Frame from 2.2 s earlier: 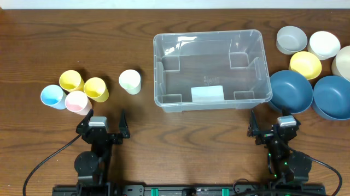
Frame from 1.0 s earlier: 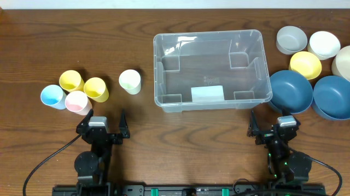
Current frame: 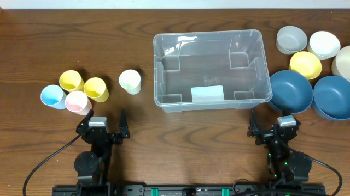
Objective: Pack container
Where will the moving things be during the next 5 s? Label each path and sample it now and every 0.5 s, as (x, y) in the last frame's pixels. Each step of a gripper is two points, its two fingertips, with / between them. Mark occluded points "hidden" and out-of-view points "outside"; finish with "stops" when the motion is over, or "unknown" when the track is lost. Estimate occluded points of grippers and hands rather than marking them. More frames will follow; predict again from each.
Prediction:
large blue bowl: (290, 92) (290, 92) (290, 92) (290, 92) (290, 92) (290, 92) (290, 92) (290, 92) (289, 93) (287, 94) (284, 86)
robot's right gripper: (251, 110)/(281, 107) (251, 110)/(281, 107) (250, 109)/(280, 104) (257, 107)/(293, 99) (300, 77)/(345, 82) (326, 69)/outside (316, 86)/(334, 110) (300, 96)/(315, 119) (292, 101)/(306, 121) (296, 107)/(301, 115) (296, 115)/(296, 115)

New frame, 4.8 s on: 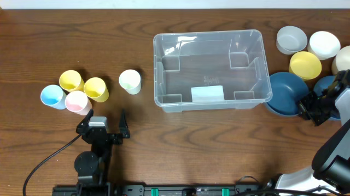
large blue bowl: (287, 94) (281, 73) (276, 51) (264, 38) (227, 54) (228, 60) (226, 67) (227, 70) stops
robot's right gripper: (297, 113)/(297, 113) (300, 112)/(300, 112) (349, 67)/(349, 67) (273, 50)/(273, 50) (248, 65)/(248, 65) (249, 69)/(249, 69) (244, 74)/(248, 76) (240, 70)/(251, 75) (266, 34)/(295, 47) (321, 73)/(343, 96) (327, 94)/(340, 119)

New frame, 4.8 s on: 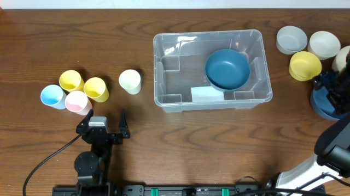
large blue bowl: (334, 98) (334, 98) (324, 100) (327, 93) (325, 65) (285, 45) (237, 53) (234, 59) (231, 64) (228, 68) (228, 68)
robot's right gripper: (319, 91)/(335, 114) (328, 105)/(337, 130) (326, 121)/(327, 122) (323, 129)/(323, 129) outside (280, 57)/(280, 57) (253, 68)/(253, 68) (242, 68)/(251, 74) (245, 40)/(269, 54) (335, 44)/outside outside

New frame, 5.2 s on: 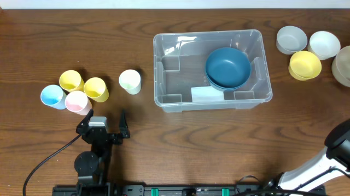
large cream bowl: (349, 66) (349, 66) (348, 71) (347, 82) (349, 91) (345, 87) (337, 30) (252, 7) (234, 28) (225, 46) (224, 54)
robot's right gripper: outside outside outside outside outside outside (349, 57)/(349, 57) (264, 6)/(264, 6) (253, 41)/(253, 41) (242, 60)/(242, 60) (246, 65)/(246, 65)

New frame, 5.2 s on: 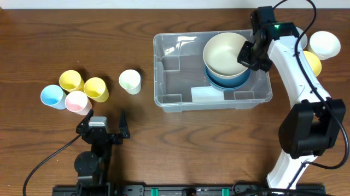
large cream bowl: (226, 56) (228, 65) (226, 64) (224, 63) (222, 62) (222, 63) stops
robot's right gripper: (247, 65)/(248, 66) (235, 59)/(259, 71) (234, 61)/(256, 71) (245, 66)/(245, 66) (245, 67)/(245, 67) (232, 63)/(256, 73) (231, 61)/(256, 70) (273, 21)/(301, 35) (319, 44)/(338, 67) (305, 69)/(319, 89) (300, 78)/(311, 92)

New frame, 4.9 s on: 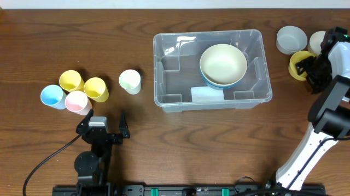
small yellow bowl: (305, 66) (303, 72) (301, 66) (278, 21) (201, 43) (182, 67) (181, 76) stops
small grey bowl: (291, 40) (291, 40) (291, 40) (291, 40) (291, 40) (291, 40) (291, 40) (291, 40) (290, 39) (287, 43) (284, 51)
robot's right gripper: (300, 76)/(312, 93) (305, 85)/(305, 85) (316, 83)/(316, 83) (279, 29)/(279, 29) (203, 52)/(203, 52) (192, 62)/(195, 62) (184, 57)/(206, 61) (285, 15)/(307, 34) (289, 44)/(303, 62) (283, 52)/(297, 70) (291, 62)/(293, 65)

